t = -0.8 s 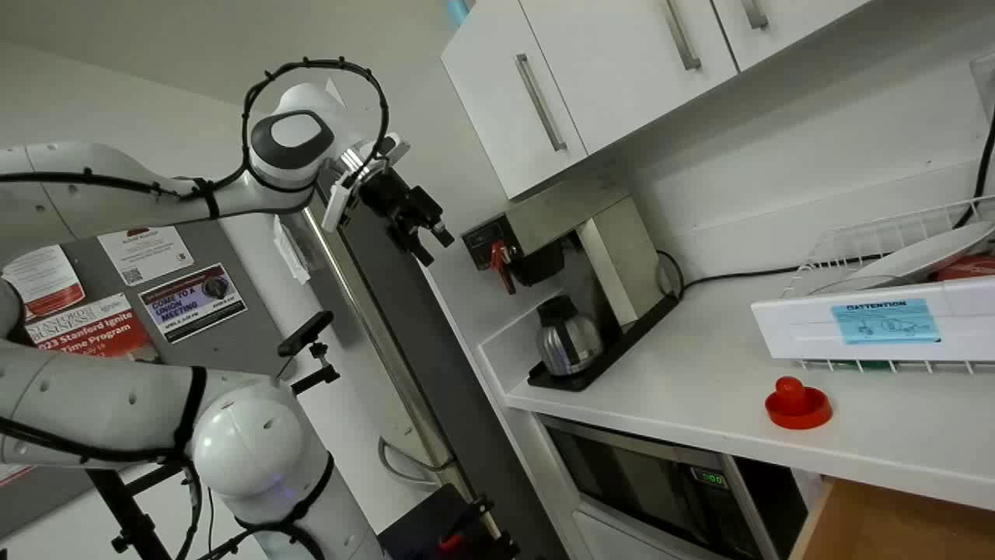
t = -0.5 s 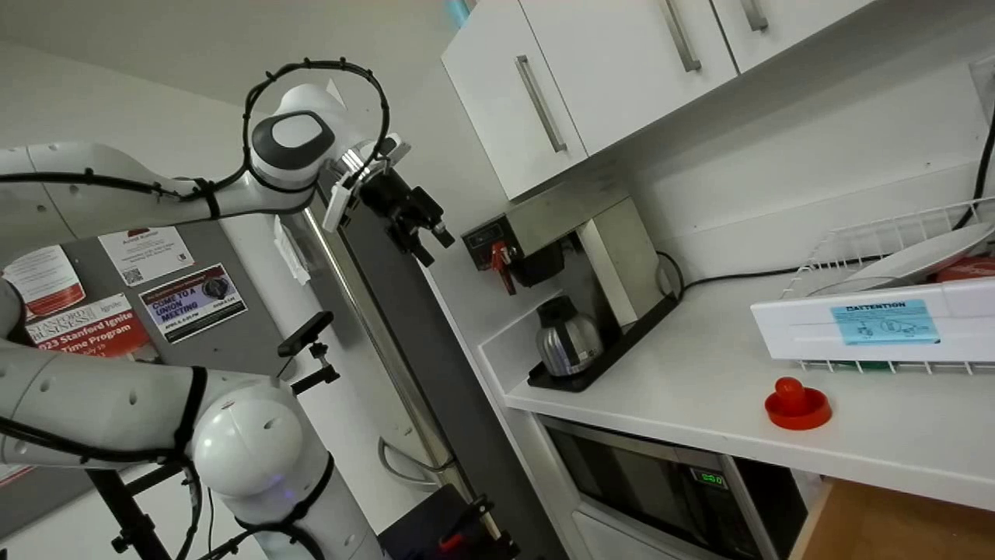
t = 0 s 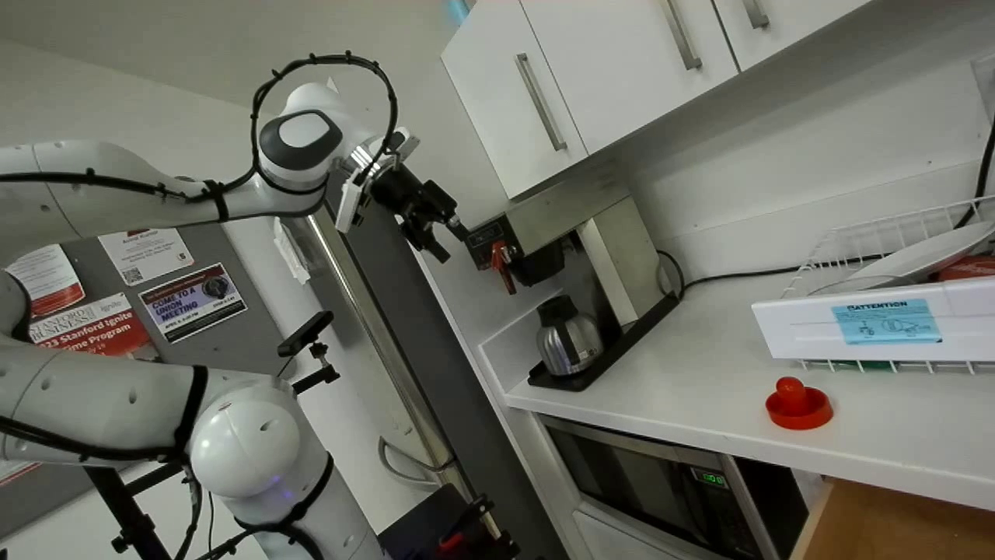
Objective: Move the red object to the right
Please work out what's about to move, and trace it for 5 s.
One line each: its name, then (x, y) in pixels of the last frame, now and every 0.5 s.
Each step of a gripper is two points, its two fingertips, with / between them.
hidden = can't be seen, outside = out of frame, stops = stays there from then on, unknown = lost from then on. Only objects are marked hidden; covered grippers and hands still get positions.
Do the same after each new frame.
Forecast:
gripper: (468, 238)/(449, 259) (561, 271)/(536, 284) (588, 298)/(559, 304) (606, 321)/(576, 319) (689, 353)/(652, 341) (752, 361)/(710, 347) (755, 361)/(713, 347) (779, 371)/(734, 356) (805, 386)/(757, 370) (820, 399)/(771, 381) (812, 401)/(791, 393)

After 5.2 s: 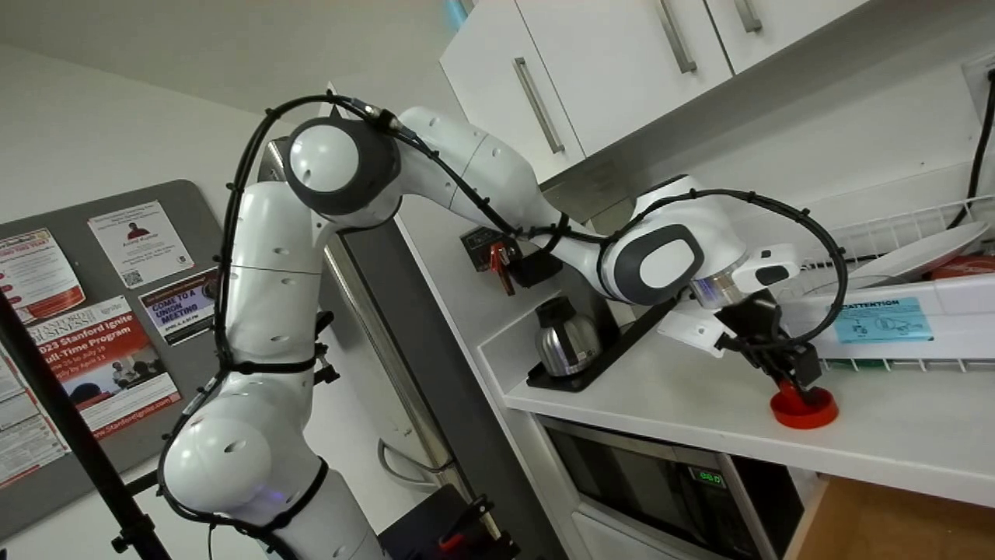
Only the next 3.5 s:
red air hockey pusher: (802, 404) (842, 397) (948, 404) hidden hidden hidden hidden hidden
gripper: (814, 400)/(793, 392) (850, 393)/(830, 383) (962, 401)/(942, 384) outside outside outside outside/(958, 307) (892, 321)/(845, 301)

